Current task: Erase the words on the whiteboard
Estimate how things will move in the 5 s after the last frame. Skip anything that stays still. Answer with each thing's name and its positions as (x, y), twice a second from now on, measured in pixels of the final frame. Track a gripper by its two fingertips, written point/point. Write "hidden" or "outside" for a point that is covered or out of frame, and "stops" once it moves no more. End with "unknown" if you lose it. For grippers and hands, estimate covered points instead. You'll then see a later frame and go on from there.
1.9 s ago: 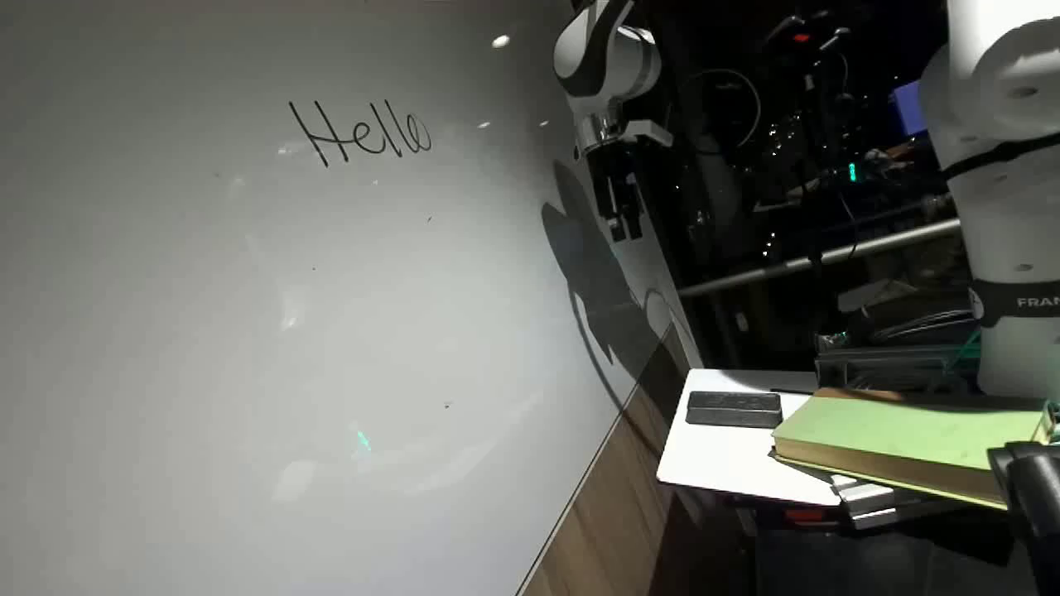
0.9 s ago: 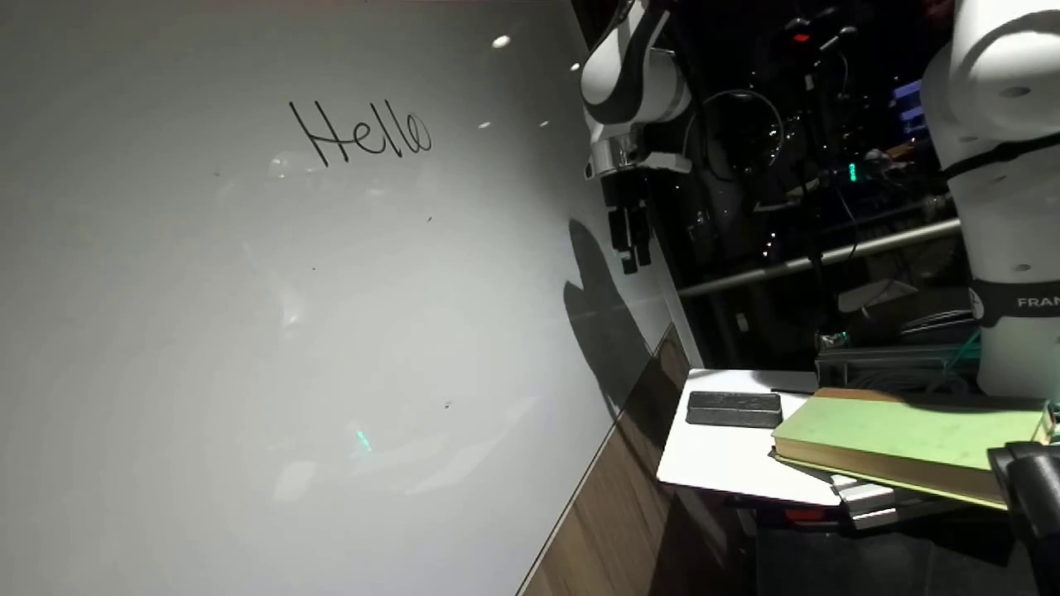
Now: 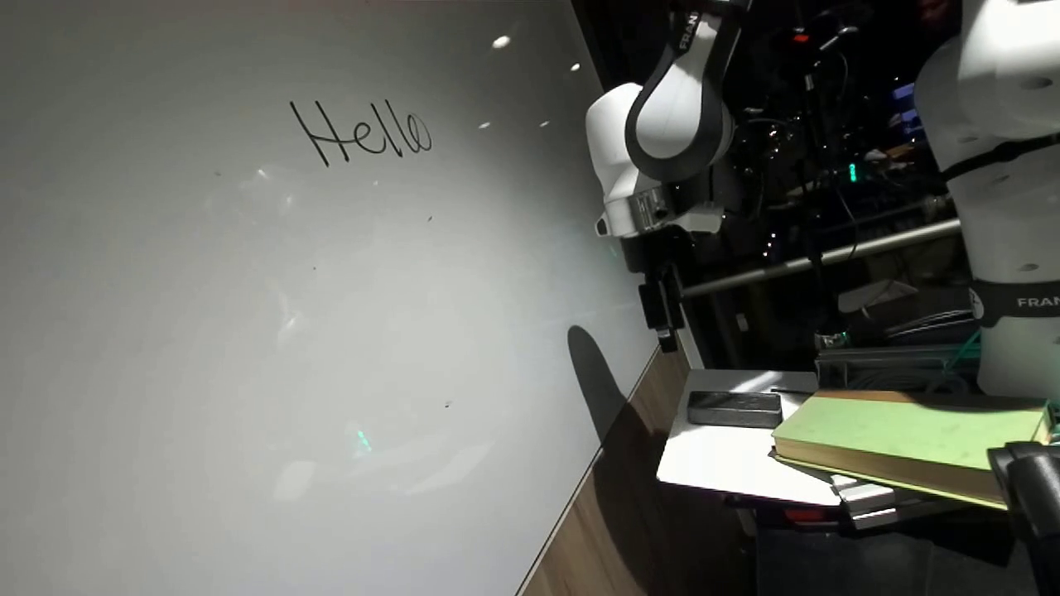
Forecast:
black whiteboard eraser: (734, 409) (734, 409) (734, 409) (734, 409) (715, 401) (658, 356) (577, 273) (506, 203) (459, 191) (440, 161) (420, 131)
gripper: (675, 327)/(669, 349) (706, 366)/(706, 398) (726, 379)/(731, 415) (726, 387)/(730, 422) (720, 395)/(722, 416) (654, 356)/(650, 374) (575, 255)/(564, 266) (508, 194)/(493, 201) (464, 189)/(445, 195) (450, 159)/(429, 164) (442, 110)/(420, 112)

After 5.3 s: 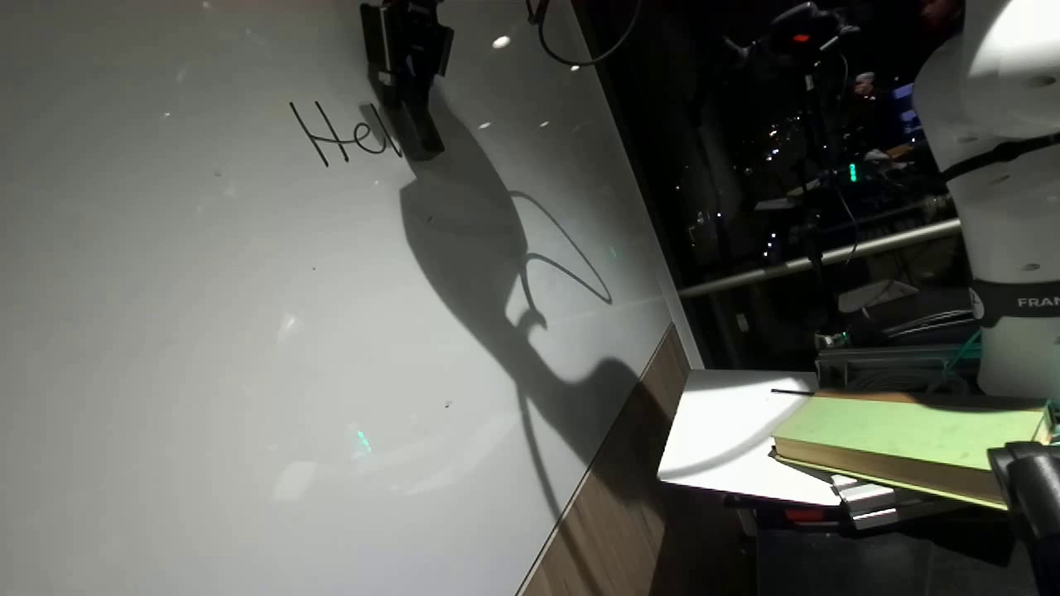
black whiteboard eraser: (407, 111) (374, 120) (340, 130) (335, 133) (386, 125) (412, 127) (428, 133) (441, 141) (394, 163) (371, 174) (308, 162)
gripper: (417, 106)/(392, 106) (339, 115)/(302, 109) (332, 130)/(296, 126) (343, 128)/(310, 127) (394, 119)/(368, 121) (442, 119)/(421, 124) (461, 121)/(442, 127) (448, 132)/(429, 138) (400, 157)/(377, 163) (390, 166)/(367, 173) (320, 148)/(288, 154)

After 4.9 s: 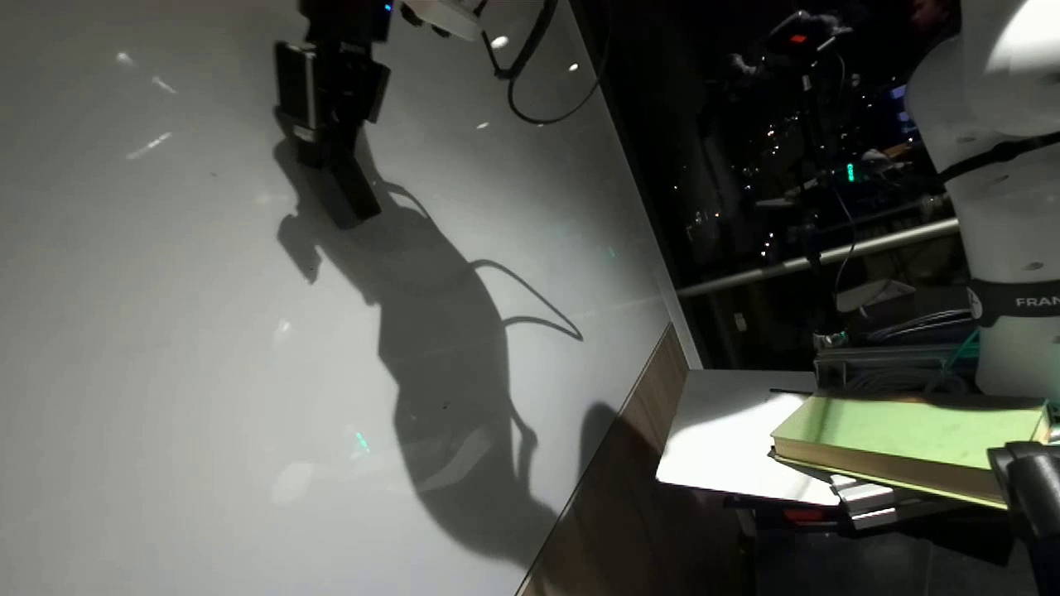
black whiteboard eraser: (328, 167) (193, 128) (213, 134) (280, 125) (360, 138) (440, 151) (564, 240) (674, 331) (708, 394) (723, 408) (721, 412)
gripper: (345, 157)/(316, 163) (215, 122)/(169, 126) (235, 129)/(193, 135) (296, 115)/(264, 123) (359, 104)/(334, 114) (443, 133)/(426, 144) (586, 239)/(580, 255) (666, 313)/(667, 332) (704, 377)/(707, 398) (712, 397)/(715, 419) (700, 386)/(705, 422)

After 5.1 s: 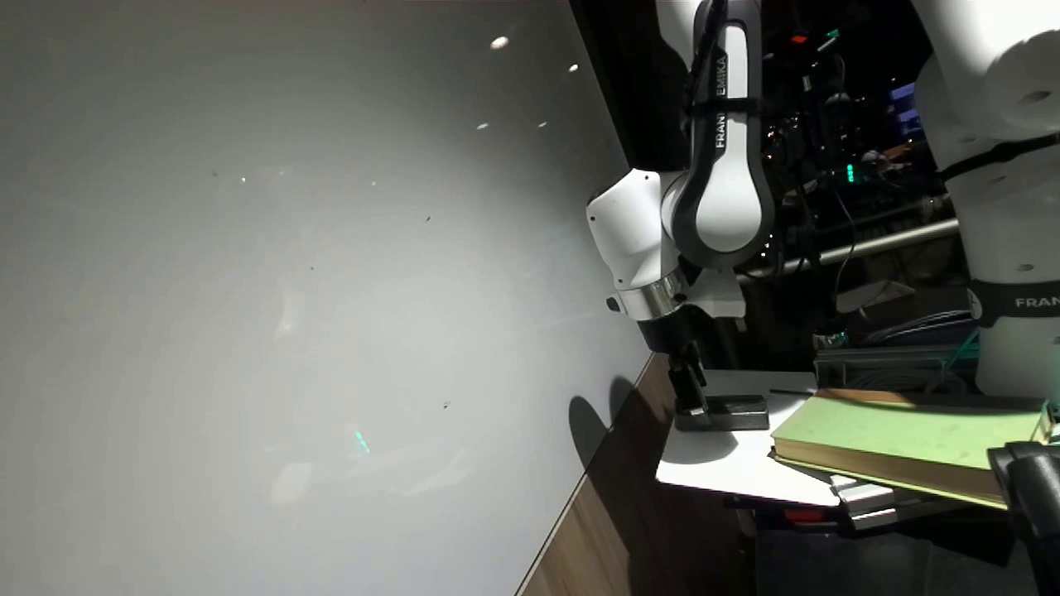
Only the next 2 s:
gripper: (698, 386)/(703, 421) (654, 359)/(657, 389) (657, 284)/(666, 302) (660, 229)/(675, 233) (662, 231)/(677, 236)

